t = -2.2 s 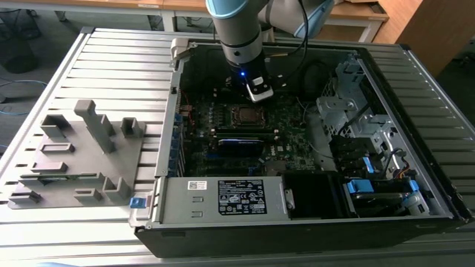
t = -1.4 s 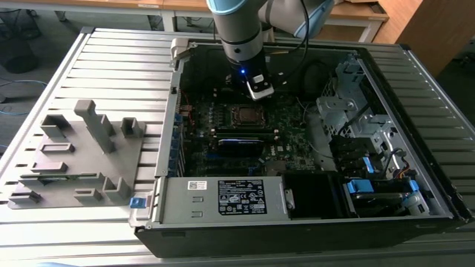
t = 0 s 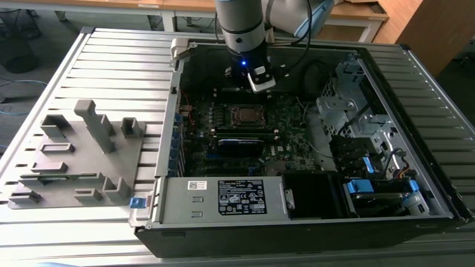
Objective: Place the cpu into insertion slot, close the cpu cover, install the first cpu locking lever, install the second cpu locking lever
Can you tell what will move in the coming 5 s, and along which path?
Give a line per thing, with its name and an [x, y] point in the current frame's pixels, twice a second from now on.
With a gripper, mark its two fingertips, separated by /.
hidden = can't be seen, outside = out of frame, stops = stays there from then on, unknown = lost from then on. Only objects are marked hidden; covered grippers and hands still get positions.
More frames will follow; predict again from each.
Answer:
gripper: [257, 96]/[257, 96] [252, 98]/[252, 98] [247, 98]/[247, 98] stops

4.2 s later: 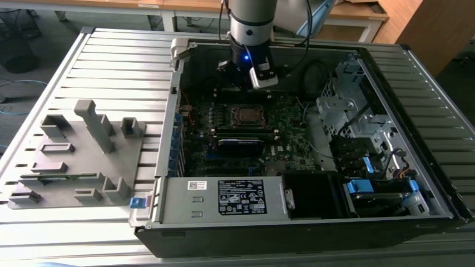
gripper: [245, 96]/[245, 96] [246, 97]/[246, 97] [246, 97]/[246, 97] [246, 98]/[246, 98] [246, 101]/[246, 101] [247, 104]/[246, 104] [247, 107]/[247, 107] [247, 109]/[247, 108] [249, 109]/[248, 109] stops

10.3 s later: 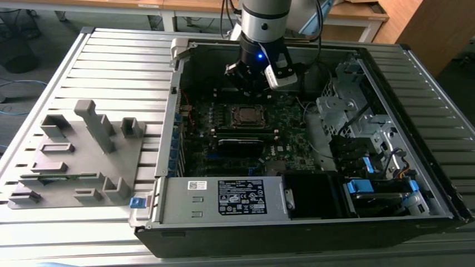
gripper: [254, 102]/[254, 102] [254, 102]/[254, 102] [254, 104]/[254, 104] [254, 106]/[254, 106] [254, 107]/[254, 107] [255, 109]/[254, 109] [255, 110]/[255, 110] [255, 111]/[255, 111] [255, 112]/[255, 112] [254, 113]/[254, 113] [249, 114]/[249, 114]

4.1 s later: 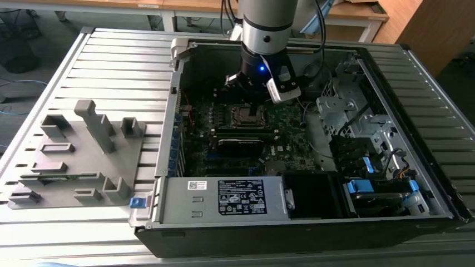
gripper: [255, 113]/[255, 113] [254, 113]/[253, 113] [249, 114]/[249, 114] [249, 114]/[249, 114] [248, 114]/[248, 114] [246, 115]/[246, 115] [245, 115]/[244, 115] stops

